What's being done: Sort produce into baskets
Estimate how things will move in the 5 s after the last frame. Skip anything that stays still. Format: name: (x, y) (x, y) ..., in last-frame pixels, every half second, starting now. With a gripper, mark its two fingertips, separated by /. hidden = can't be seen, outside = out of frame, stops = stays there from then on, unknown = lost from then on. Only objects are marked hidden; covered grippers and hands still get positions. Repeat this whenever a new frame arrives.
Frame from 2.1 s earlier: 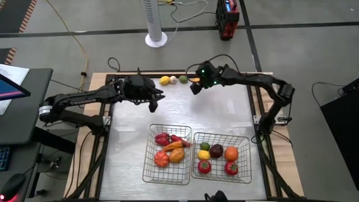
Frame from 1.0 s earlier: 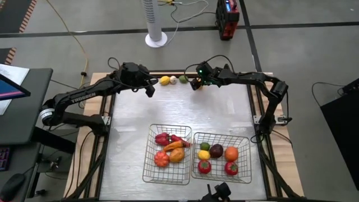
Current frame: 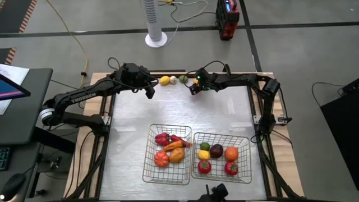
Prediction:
orange-yellow mango: (197, 83) (200, 98) (203, 114) (209, 129) (218, 144) (221, 145) (222, 144) stops
robot's left gripper: (156, 79)/(158, 82) (156, 79)/(158, 82) (156, 79)/(158, 82) (156, 79)/(158, 82) (164, 87)/(166, 89) (163, 79)/(167, 84) (159, 85)/(162, 90) (161, 84)/(163, 89) (161, 89)/(163, 94) (162, 74)/(166, 80) (163, 77)/(166, 82)
robot's right gripper: (194, 87)/(201, 83) (195, 90)/(201, 86) (201, 107)/(203, 100) (212, 138)/(210, 130) (224, 151)/(223, 142) (229, 155)/(230, 142) (228, 153)/(228, 140) (225, 150)/(227, 137) (224, 147)/(226, 135) (221, 144)/(224, 133) (223, 141)/(226, 130)

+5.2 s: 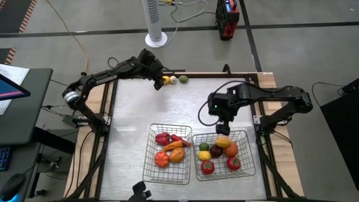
green avocado: (183, 79) (183, 79) (183, 79) (183, 79) (183, 80) (184, 80) (183, 80) (183, 80) (184, 82) (186, 85) (193, 103)
robot's left gripper: (163, 74)/(166, 80) (154, 85)/(158, 90) (146, 82)/(150, 86) (145, 84)/(150, 88) (146, 83)/(151, 87) (149, 86)/(154, 90) stops
robot's right gripper: (217, 134)/(221, 123) (188, 105)/(192, 93) (178, 88)/(183, 80) (177, 85)/(182, 78) (180, 85)/(184, 78) (182, 83)/(186, 76) (181, 84)/(184, 75) (181, 83)/(184, 75) (183, 85)/(184, 80) (186, 87)/(188, 83) (200, 107)/(201, 103)

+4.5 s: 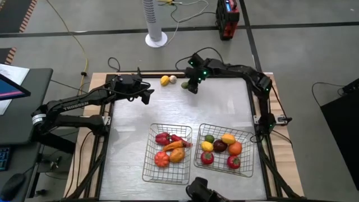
green avocado: (186, 85) (193, 103) (200, 120) (208, 138) stops
robot's left gripper: (149, 86)/(154, 90) (149, 85)/(154, 89) (155, 89)/(160, 92) (158, 82)/(164, 87) (162, 78)/(168, 84) (159, 78)/(164, 84) (156, 82)/(161, 88) (158, 83)/(164, 89) (159, 77)/(167, 84) (161, 75)/(169, 81) (163, 77)/(168, 81)
robot's right gripper: (186, 87)/(188, 83) (200, 107)/(201, 103) (219, 130)/(218, 124) (229, 143)/(229, 134) (224, 138)/(225, 129) (223, 137)/(225, 128) (222, 137)/(224, 128) (221, 137)/(223, 128) (220, 136)/(222, 127) (219, 136)/(220, 127) (216, 134)/(218, 125)

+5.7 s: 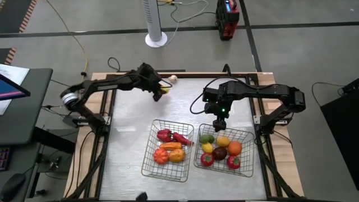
yellow starfruit: (164, 89) (178, 111) (197, 130) (209, 140) (211, 149) stops
robot's left gripper: (163, 87)/(165, 92) (177, 110)/(177, 115) (199, 128)/(199, 133) (208, 130)/(211, 138) (188, 103)/(194, 111) (173, 79)/(178, 85) (169, 90)/(171, 96) (168, 81)/(173, 87) (167, 76)/(174, 84) (168, 77)/(175, 85) (171, 77)/(178, 84)
robot's right gripper: (216, 132)/(218, 123) (210, 114)/(214, 107) (213, 110)/(218, 103) (220, 107)/(223, 98) (216, 105)/(219, 95) (204, 101)/(210, 93) (195, 103)/(203, 98) (191, 104)/(200, 100) stops

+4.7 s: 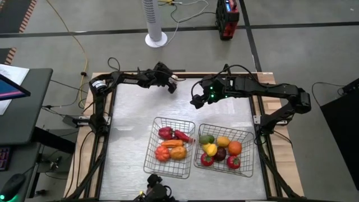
white garlic bulb: (174, 79) (174, 80) (173, 79) (172, 79) (183, 99) (187, 118) (183, 131) (188, 137) stops
robot's left gripper: (170, 78)/(177, 85) (171, 77)/(178, 84) (172, 79)/(176, 83) (171, 78)/(174, 81) (184, 100)/(185, 102) (186, 115)/(187, 119) (177, 125)/(182, 131) (171, 119)/(178, 126) (164, 116)/(169, 122) (160, 107)/(163, 110) (155, 107)/(156, 107)
robot's right gripper: (190, 103)/(199, 99) (190, 103)/(198, 99) (190, 102)/(198, 99) (190, 104)/(199, 100) (199, 103)/(207, 97) (207, 105)/(213, 96) (206, 113)/(209, 102) (207, 103)/(210, 93) (218, 110)/(219, 101) (228, 109)/(228, 101) (228, 112)/(228, 106)

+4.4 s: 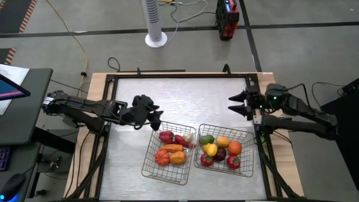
robot's left gripper: (160, 107)/(163, 110) (156, 107)/(158, 108) (147, 105)/(147, 105) (140, 102)/(140, 102) (137, 105)/(137, 105) (131, 101)/(131, 101) (125, 94)/(125, 94) stops
robot's right gripper: (227, 107)/(228, 99) (229, 111)/(229, 105) (224, 110)/(224, 108) (227, 97)/(230, 98) stops

